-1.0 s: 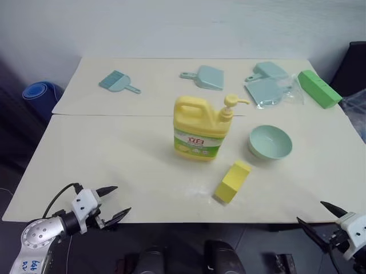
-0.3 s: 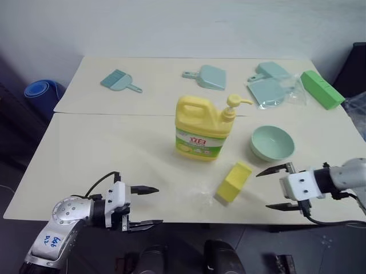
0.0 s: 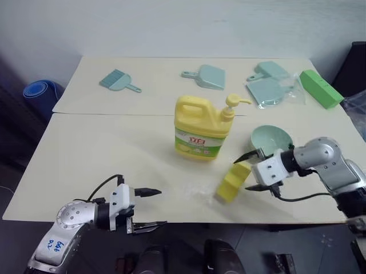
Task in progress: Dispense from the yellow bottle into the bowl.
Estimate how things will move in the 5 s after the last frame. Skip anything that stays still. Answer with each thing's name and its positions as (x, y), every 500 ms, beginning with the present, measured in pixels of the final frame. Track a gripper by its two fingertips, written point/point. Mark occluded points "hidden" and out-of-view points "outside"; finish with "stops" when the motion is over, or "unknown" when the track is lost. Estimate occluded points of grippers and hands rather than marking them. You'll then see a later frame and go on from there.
yellow foam block: (234, 182) (233, 181) (266, 175) (308, 168) (344, 169) (352, 165) (353, 165) (357, 170) (358, 169) (358, 173) (356, 170)
pale green bowl: (272, 143) (272, 143) (274, 144) (275, 144) (273, 143) (273, 143) (272, 137) (269, 122) (268, 120) (269, 118) (268, 116)
left gripper: (162, 192)/(167, 222) (165, 190)/(172, 219) (175, 183)/(182, 214) (178, 171)/(186, 200) (179, 164)/(188, 191) (180, 157)/(189, 184) (189, 132)/(199, 156) (221, 70)/(230, 88) (258, 83)/(262, 90) (261, 85)/(262, 87) (260, 84)/(261, 87)
right gripper: (233, 163)/(245, 188) (223, 171)/(236, 192) (269, 161)/(260, 183) (280, 151)/(266, 168) (273, 147)/(257, 164) (259, 149)/(248, 157) (256, 144)/(251, 147) (255, 136)/(251, 140) (257, 133)/(252, 140) (257, 130)/(251, 136) (256, 129)/(250, 135)

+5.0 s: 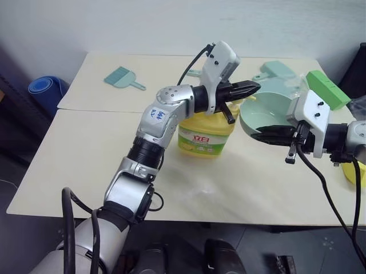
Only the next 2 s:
pale green bowl: (268, 116) (268, 120) (268, 122) (281, 129) (281, 148)
left gripper: (260, 84)/(261, 87) (260, 89)/(261, 91) (259, 95)/(260, 98) (248, 55)/(249, 57) (154, 126)/(155, 128)
right gripper: (256, 129)/(250, 135) (256, 132)/(250, 138) (256, 134)/(250, 140) (268, 137)/(262, 142) (268, 154)/(264, 158)

